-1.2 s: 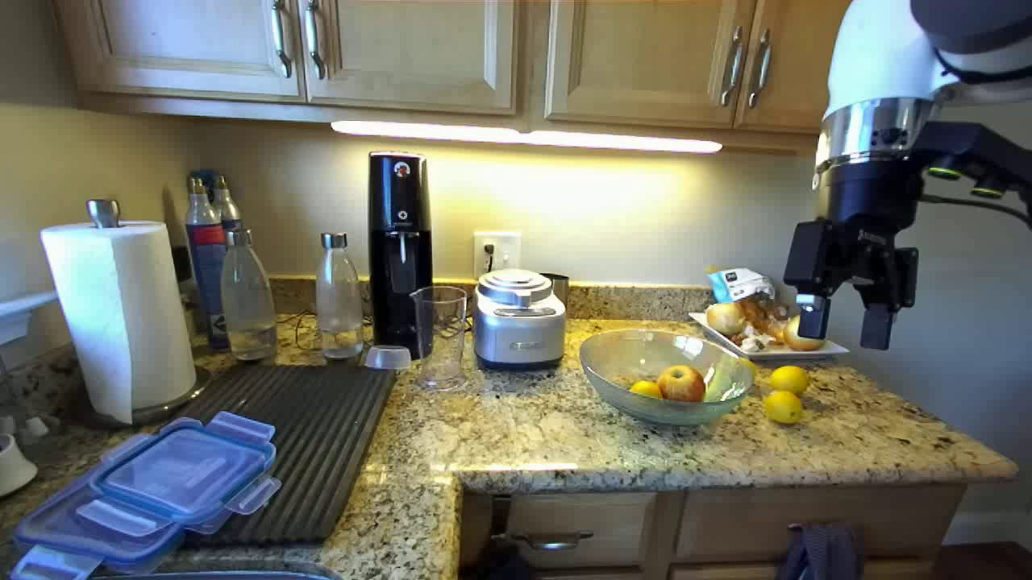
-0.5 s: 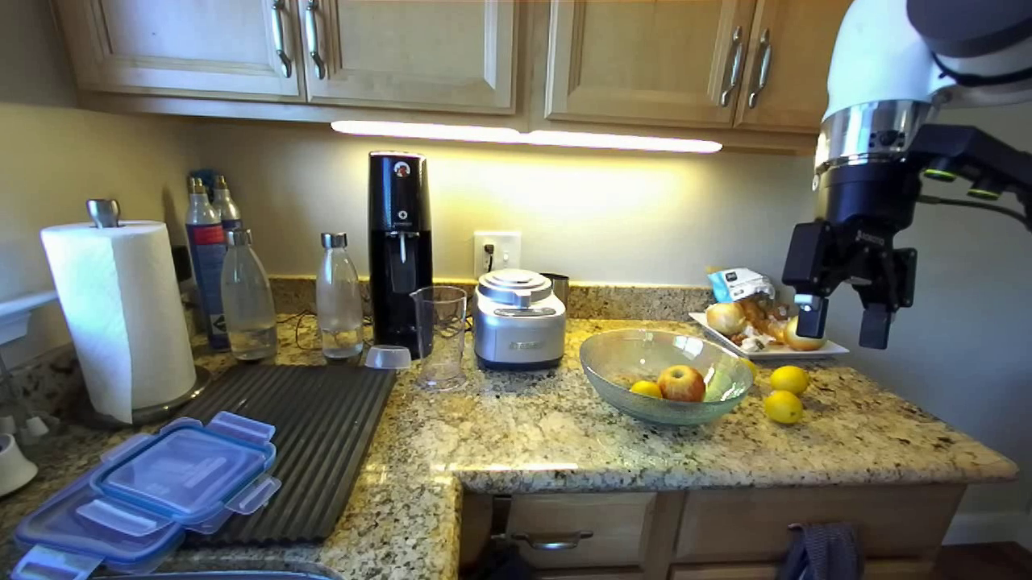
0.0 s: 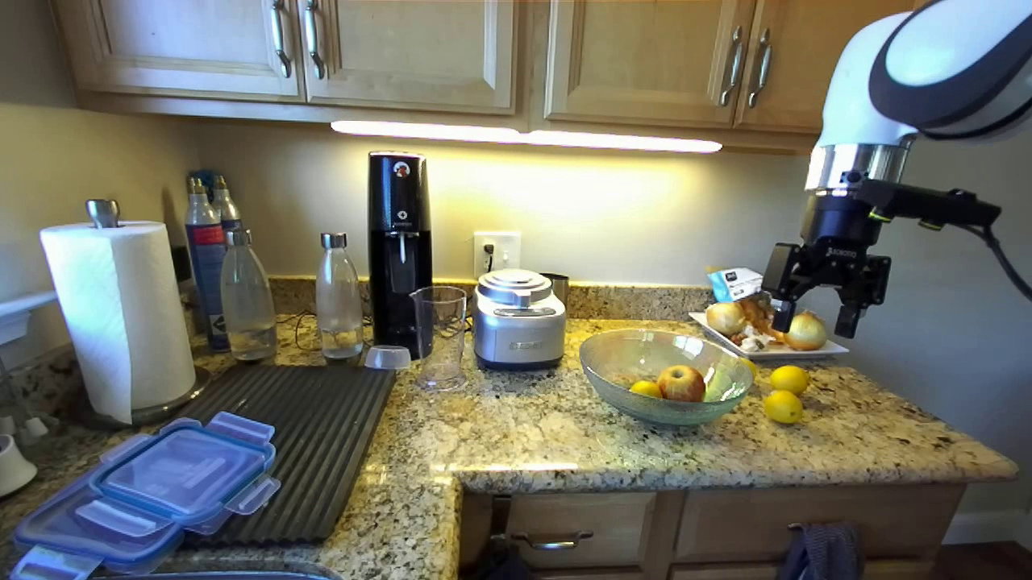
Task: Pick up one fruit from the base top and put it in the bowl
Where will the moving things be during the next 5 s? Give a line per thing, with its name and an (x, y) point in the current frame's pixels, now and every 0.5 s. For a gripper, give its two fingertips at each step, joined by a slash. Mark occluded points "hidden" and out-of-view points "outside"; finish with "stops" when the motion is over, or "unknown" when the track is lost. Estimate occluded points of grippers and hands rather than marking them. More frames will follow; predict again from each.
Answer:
gripper: (840, 335)/(782, 331) (832, 327)/(774, 328) (838, 328)/(779, 329) (853, 343)/(791, 334) (862, 384)/(800, 370) (854, 389)/(793, 375) (833, 396)/(777, 377) (821, 413)/(768, 392) (816, 423)/(764, 402) (801, 423)/(768, 408) (802, 419)/(769, 405)

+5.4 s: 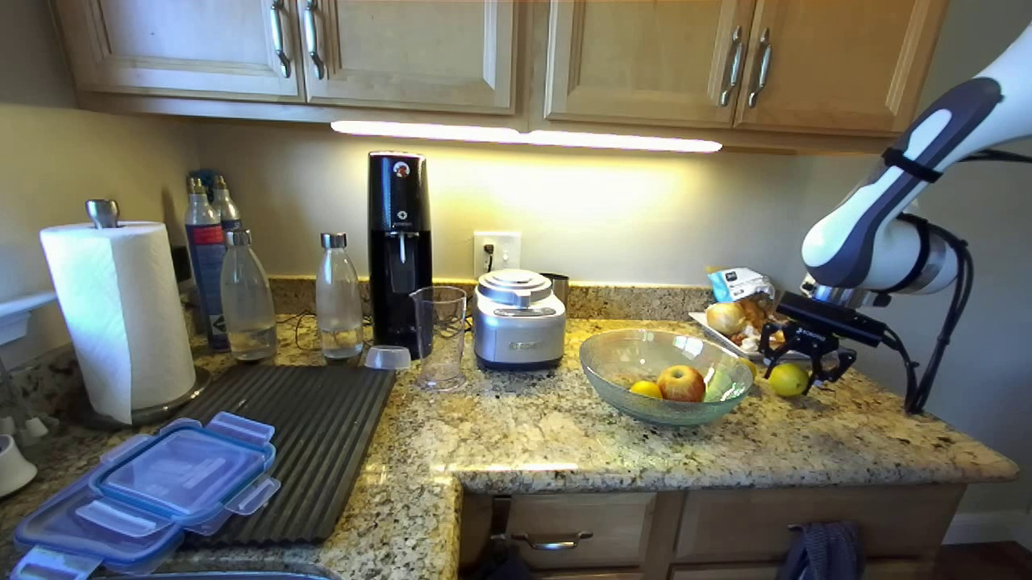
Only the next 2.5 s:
yellow lemon: (789, 380) (758, 349) (705, 336) (660, 345) (632, 366) (624, 375)
gripper: (803, 394)/(770, 380) (773, 358)/(741, 346) (710, 344)/(680, 334) (667, 356)/(639, 349) (642, 375)/(615, 371) (654, 355)/(614, 350)

